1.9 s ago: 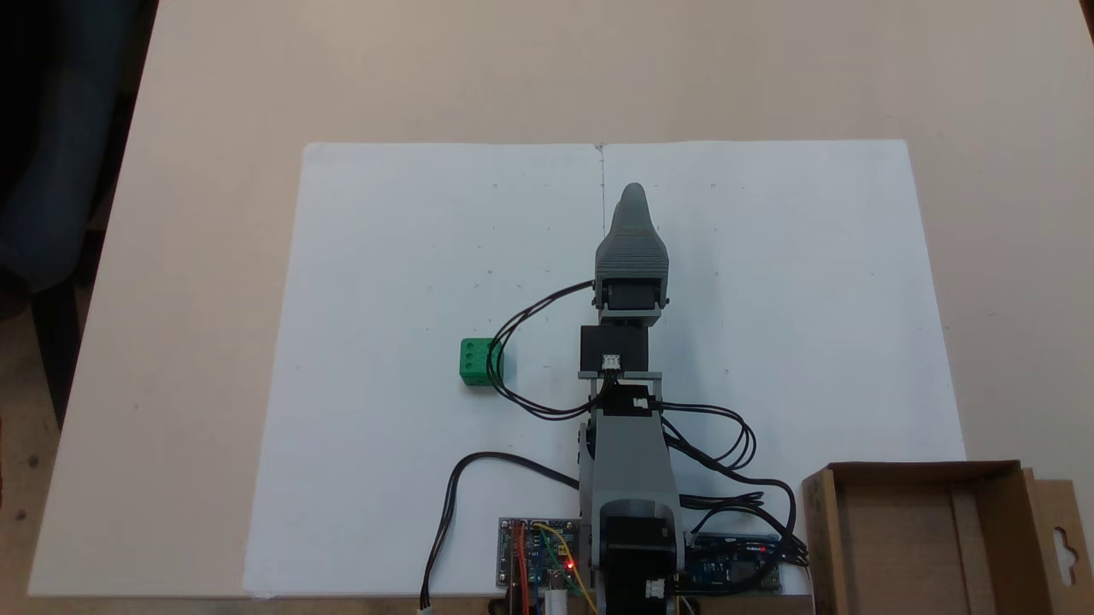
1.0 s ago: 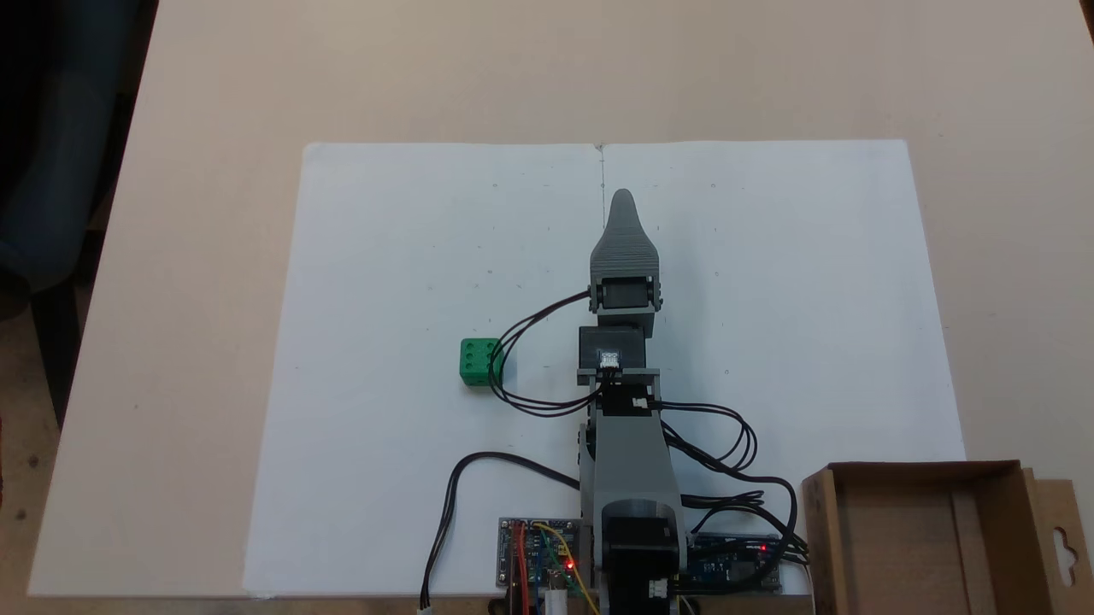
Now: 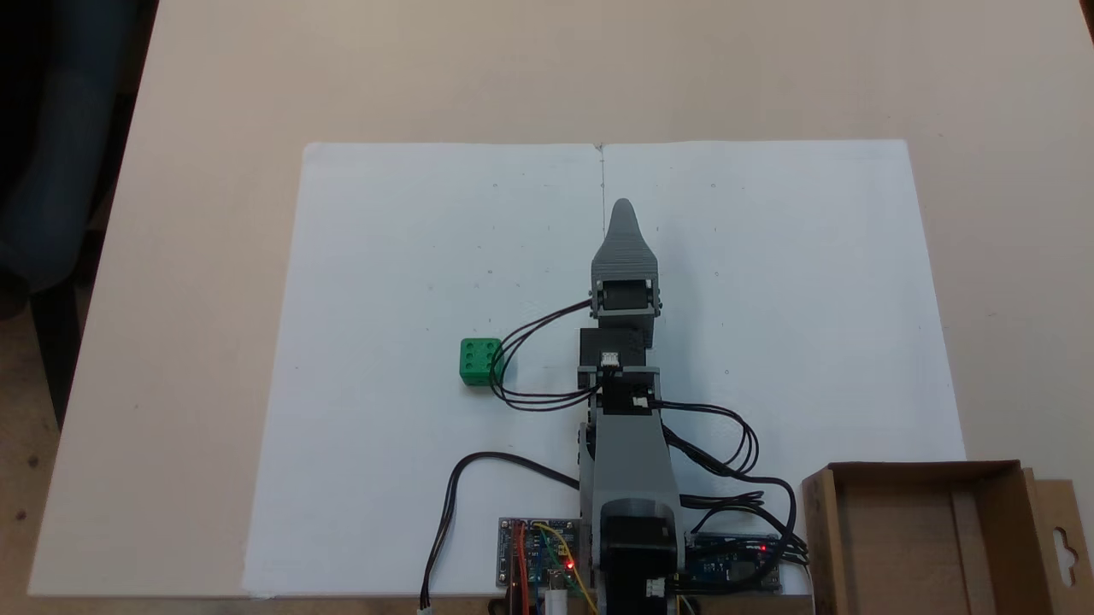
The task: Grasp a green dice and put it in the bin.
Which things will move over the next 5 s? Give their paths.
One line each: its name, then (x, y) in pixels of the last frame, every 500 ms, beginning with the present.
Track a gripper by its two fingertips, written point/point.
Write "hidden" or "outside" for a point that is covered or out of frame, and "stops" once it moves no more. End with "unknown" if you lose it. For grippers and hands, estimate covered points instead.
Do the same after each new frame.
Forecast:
grey robot gripper: (622, 200)/(622, 214) (603, 209)/(608, 258) (581, 237)/(592, 314) (555, 308)/(573, 365) (538, 319)/(560, 369) (521, 328)/(549, 376) (503, 331)/(530, 374) (472, 333)/(501, 374) (464, 344)/(498, 385) stops

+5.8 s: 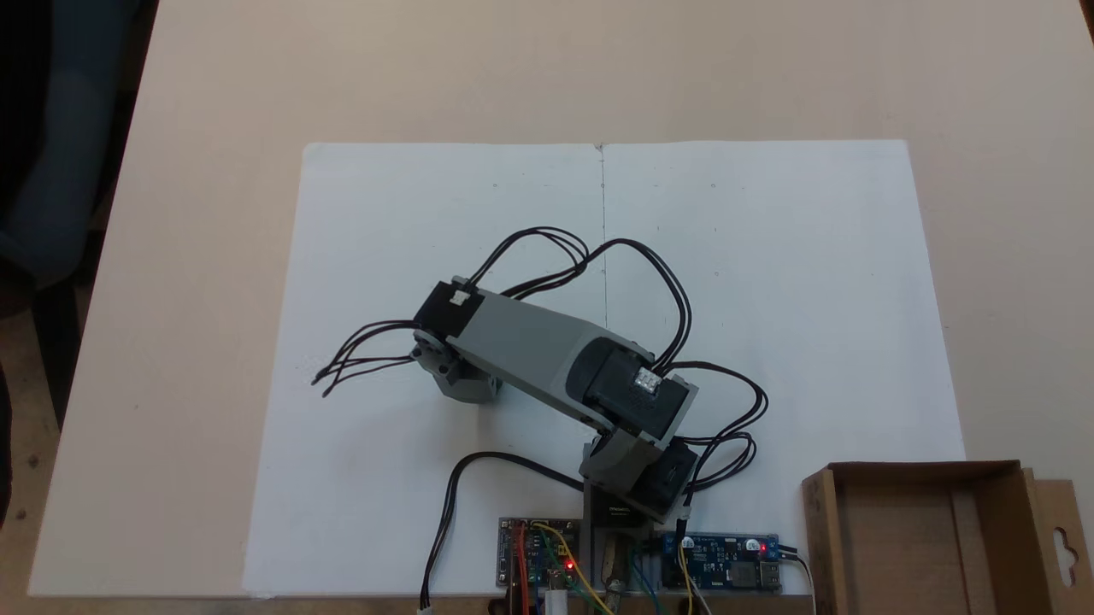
green dice: (480, 367) (480, 367) hidden hidden hidden hidden hidden hidden (905, 526) stops
grey robot gripper: (462, 352)/(489, 388) (466, 353)/(487, 384) (470, 358)/(492, 387) (536, 339)/(550, 369) (698, 287)/(687, 317) (860, 234)/(824, 265) (931, 302)/(866, 326) (1003, 371)/(908, 387) (1032, 368)/(922, 393) (853, 139)/(795, 212) (689, 89)/(678, 143)

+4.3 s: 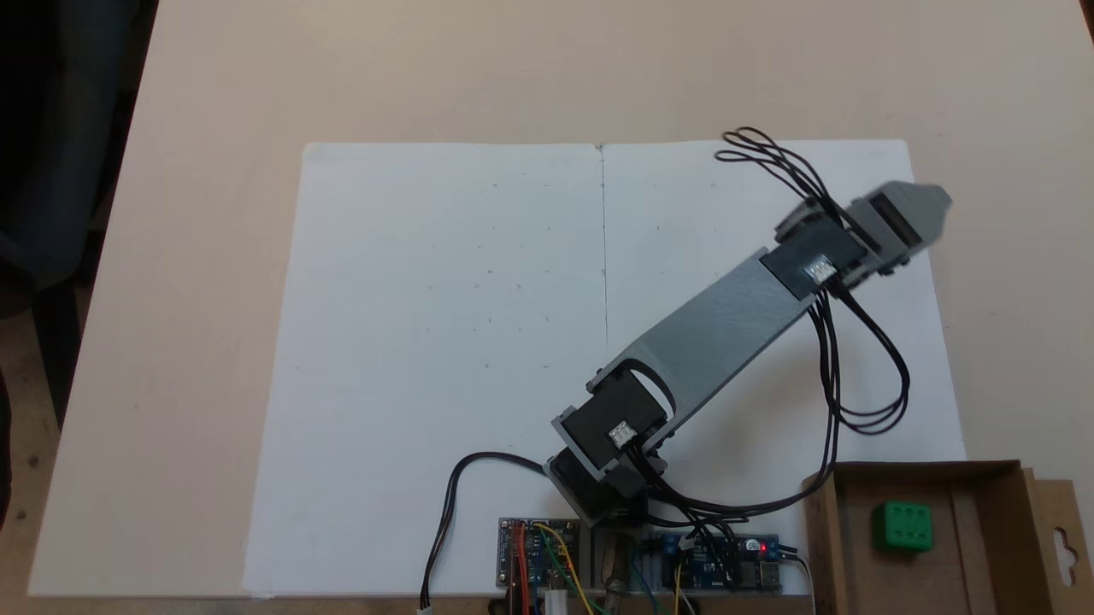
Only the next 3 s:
grey robot gripper: (947, 196)/(862, 266) (711, 53)/(694, 130) (656, 143)/(653, 162) (637, 174)/(636, 189) (623, 197)/(622, 209) (627, 191)/(620, 205) (631, 186)/(619, 202)

